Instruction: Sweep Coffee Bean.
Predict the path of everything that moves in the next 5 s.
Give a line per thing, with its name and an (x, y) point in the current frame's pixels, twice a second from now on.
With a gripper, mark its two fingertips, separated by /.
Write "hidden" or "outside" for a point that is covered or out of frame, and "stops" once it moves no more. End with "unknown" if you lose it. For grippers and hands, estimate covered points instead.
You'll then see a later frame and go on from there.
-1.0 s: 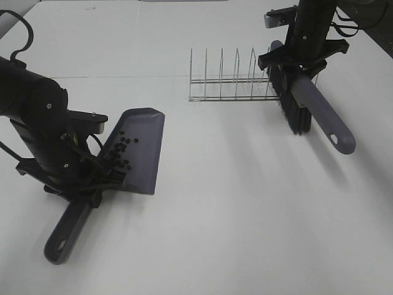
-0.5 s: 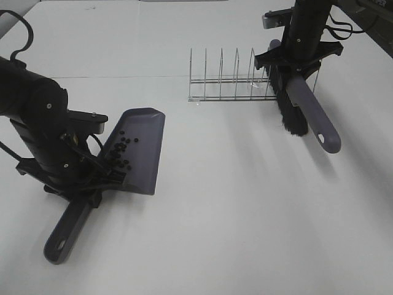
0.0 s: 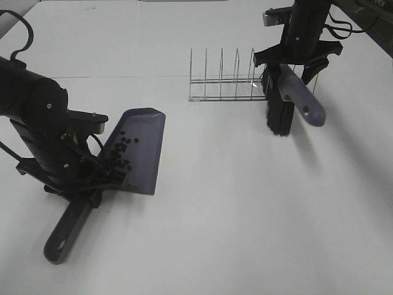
purple-gray dustpan holding coffee beans: (115, 174) (115, 174) (115, 174) (117, 174) (134, 166) (142, 165) stops
left gripper: (74, 202)/(96, 206) (74, 202)/(96, 206) (74, 202)/(96, 206) (75, 202)/(98, 206) (95, 195)/(118, 199) (96, 192)/(135, 196) (41, 140)/(97, 150) outside outside outside outside
right gripper: (274, 85)/(305, 84) (266, 66)/(312, 62) (311, 94)/(359, 90) (343, 114)/(392, 111) outside outside outside outside outside outside outside

